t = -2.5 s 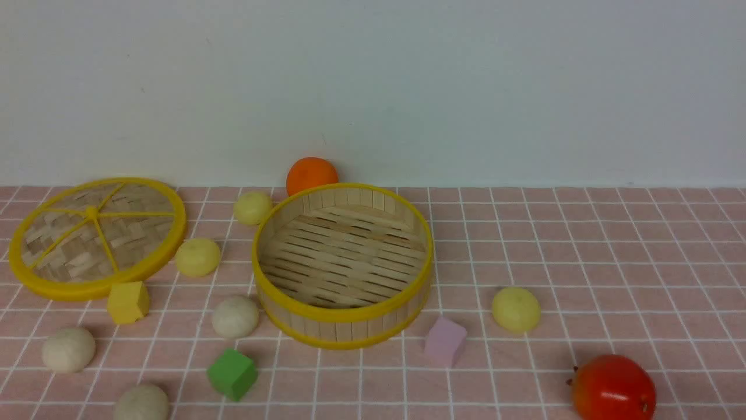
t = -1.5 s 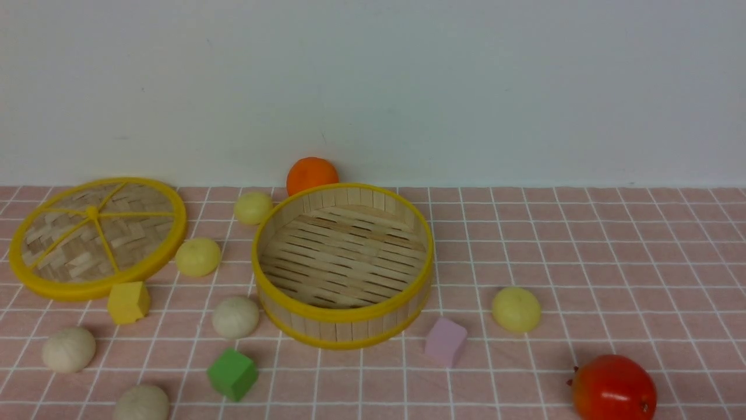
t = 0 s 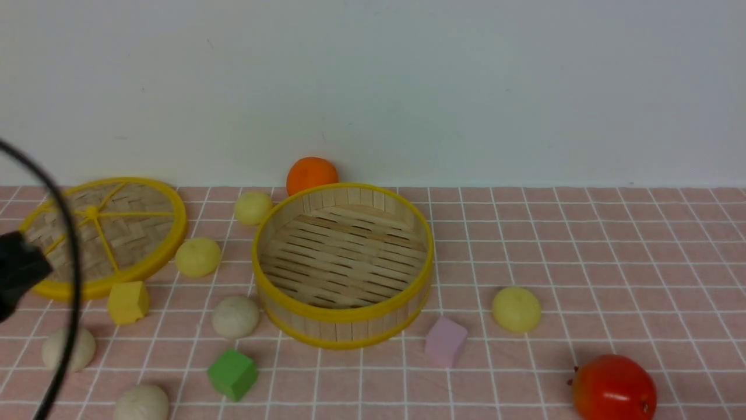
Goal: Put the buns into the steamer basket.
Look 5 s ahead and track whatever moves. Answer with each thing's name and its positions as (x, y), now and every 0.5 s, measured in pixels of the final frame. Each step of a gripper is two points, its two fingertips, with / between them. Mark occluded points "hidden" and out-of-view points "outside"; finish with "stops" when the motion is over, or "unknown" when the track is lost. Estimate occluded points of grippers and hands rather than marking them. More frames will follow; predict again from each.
white bun: (69, 349) (69, 349) (69, 349) (69, 350) (106, 329) (258, 246) (292, 258) (298, 260) stops
robot's left gripper: (15, 263)/(39, 245) (15, 297)/(42, 282) (51, 318)/(76, 306) (63, 337)/(87, 326) (78, 320)/(79, 319) (275, 227)/(276, 227) (286, 239)/(309, 233) (132, 313)/(179, 302) (115, 375)/(153, 361) (141, 394)/(176, 379) (152, 391)/(158, 389)

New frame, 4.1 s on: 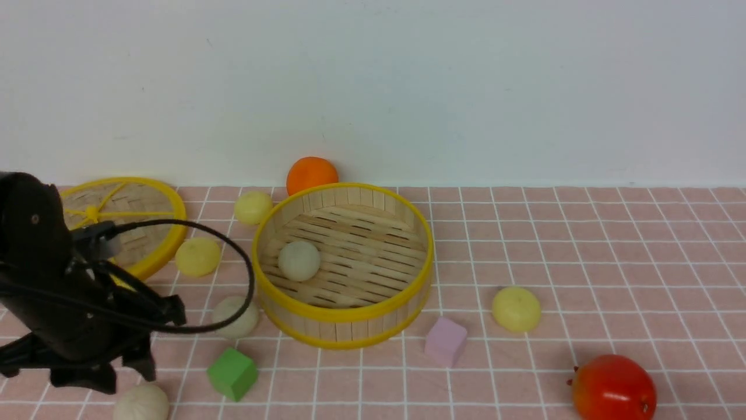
white bun: (141, 406) (139, 404) (138, 402) (272, 252) (330, 289) (338, 289) stops
white bun: (235, 316) (235, 316) (235, 316) (235, 316) (235, 316) (235, 316) (235, 316) (235, 318) (241, 301) (293, 220) (310, 218)
robot's left gripper: (123, 374)/(160, 359) (142, 394)/(176, 380) (149, 386)/(151, 385) (275, 230)/(276, 230) (342, 274)/(345, 274) (281, 222)/(321, 220) (223, 284)/(252, 277) (233, 305)/(261, 298) (234, 285)/(235, 285) (302, 170)/(303, 170) (311, 214)/(326, 209)

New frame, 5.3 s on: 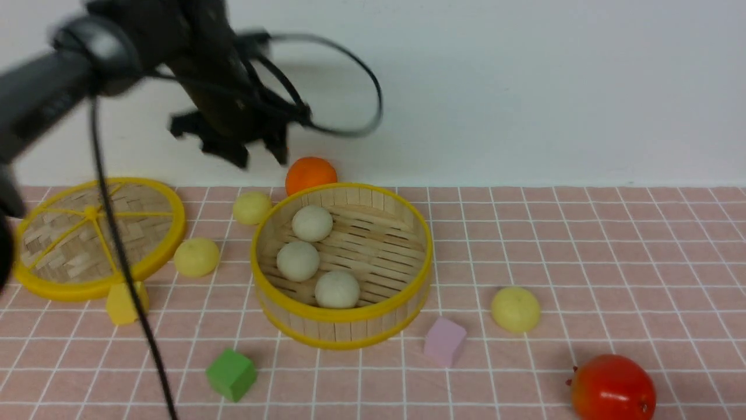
yellow bun: (253, 209) (253, 209) (258, 185) (263, 160) (334, 198) (355, 219) stops
yellow bun: (198, 257) (198, 257) (198, 257) (198, 257) (198, 257) (198, 257) (198, 257) (198, 257) (196, 255) (238, 252) (320, 250)
robot's left gripper: (258, 158)/(295, 151) (237, 173)/(263, 164) (247, 197)/(271, 190) (254, 168)/(255, 167) (372, 172)/(372, 172) (345, 198)/(371, 192) (175, 191)/(217, 176) (188, 236)/(215, 226) (199, 239)/(213, 234) (255, 151)/(256, 151) (363, 216)/(363, 215)

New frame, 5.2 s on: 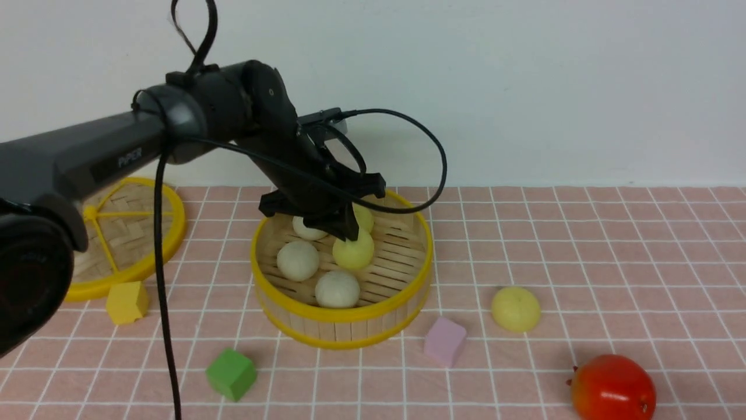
robot's left gripper: (364, 225)/(365, 225) (349, 222)/(376, 215) (204, 19)/(241, 5) (16, 370)/(18, 370) outside outside outside outside outside stops

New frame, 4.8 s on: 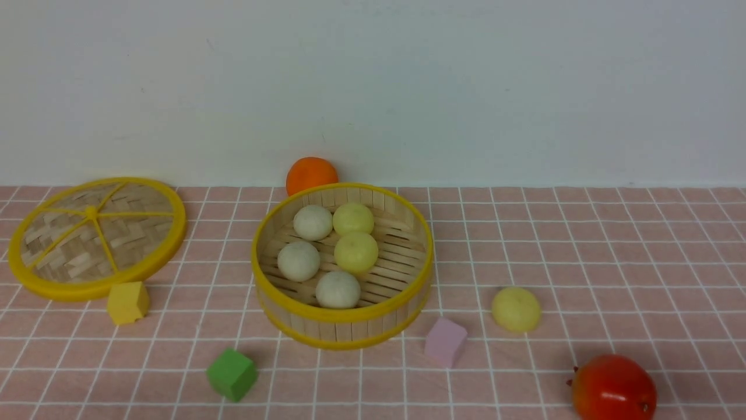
yellow bun: (515, 309) (515, 309) (515, 309) (515, 309) (516, 309) (457, 252) (405, 225) (397, 252) (404, 257) stops
robot's right gripper: outside outside (614, 254)/(636, 256) (519, 289)/(540, 290) (508, 302)/(527, 303) (500, 257)/(502, 257) (407, 224)/(408, 224) (391, 236)/(403, 236) (470, 207)/(495, 200) (685, 311)/(685, 311) (715, 398)/(715, 398)

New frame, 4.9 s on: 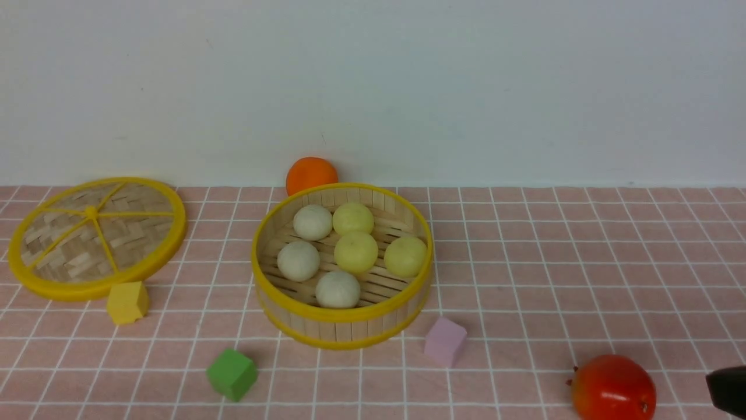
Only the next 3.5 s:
robot's right gripper: (712, 391)/(712, 391) outside outside outside stops

